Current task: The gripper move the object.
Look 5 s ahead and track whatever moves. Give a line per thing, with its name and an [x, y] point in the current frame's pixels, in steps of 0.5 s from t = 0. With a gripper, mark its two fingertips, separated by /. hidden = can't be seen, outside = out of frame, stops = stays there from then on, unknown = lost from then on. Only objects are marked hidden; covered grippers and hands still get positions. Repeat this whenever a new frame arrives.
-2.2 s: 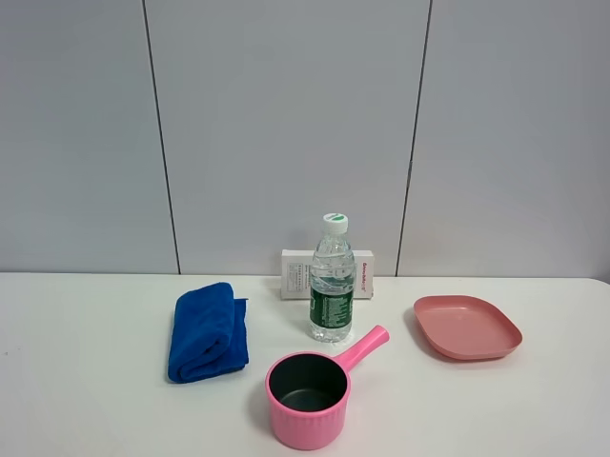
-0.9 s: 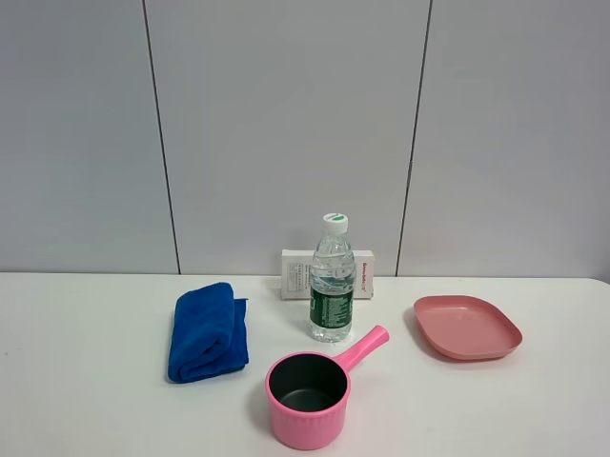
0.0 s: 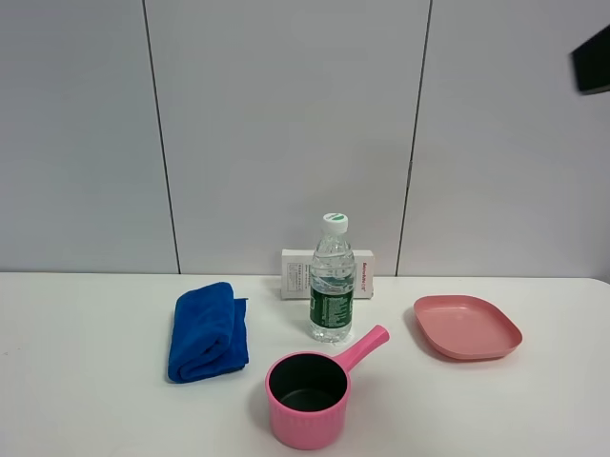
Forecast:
black robot gripper: [576, 73]/[608, 81] [362, 248]/[454, 253] [231, 276]/[314, 268] [295, 302]/[370, 276] [360, 328]/[426, 285] [350, 300]/[399, 263] [356, 312]/[372, 273] [353, 288]/[370, 255] [350, 290]/[365, 257] [341, 304]/[356, 272] [334, 296]/[351, 267]

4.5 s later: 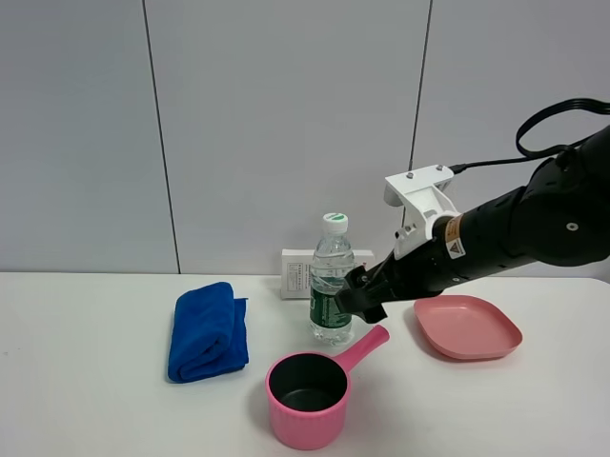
clear water bottle with green label: [332, 282] [332, 282] [332, 282] [332, 282] [332, 282] [332, 279] [332, 273] [333, 267] [379, 197] [480, 214] [537, 305]
black robot gripper: [340, 305]/[356, 272] [334, 295]/[351, 267] [328, 286]/[346, 261] [321, 283]/[341, 260] [305, 289]/[329, 267] [297, 294]/[324, 273] [303, 286]/[327, 265] [310, 277]/[331, 257] [353, 206]/[377, 176] [444, 220]/[484, 185] [497, 305]/[540, 277]

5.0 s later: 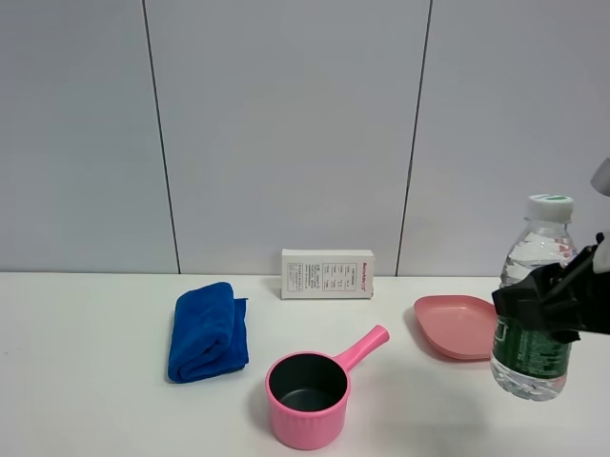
clear water bottle with green label: [538, 304] [532, 321] [527, 339] [522, 343] [517, 347] stops
black robot gripper: [498, 304]/[540, 275] [494, 322]/[533, 296] [491, 340]/[526, 318] [485, 339]/[519, 320] [477, 335]/[512, 317] [470, 336]/[509, 317] [479, 333]/[520, 312] [493, 326]/[536, 306] outside outside outside

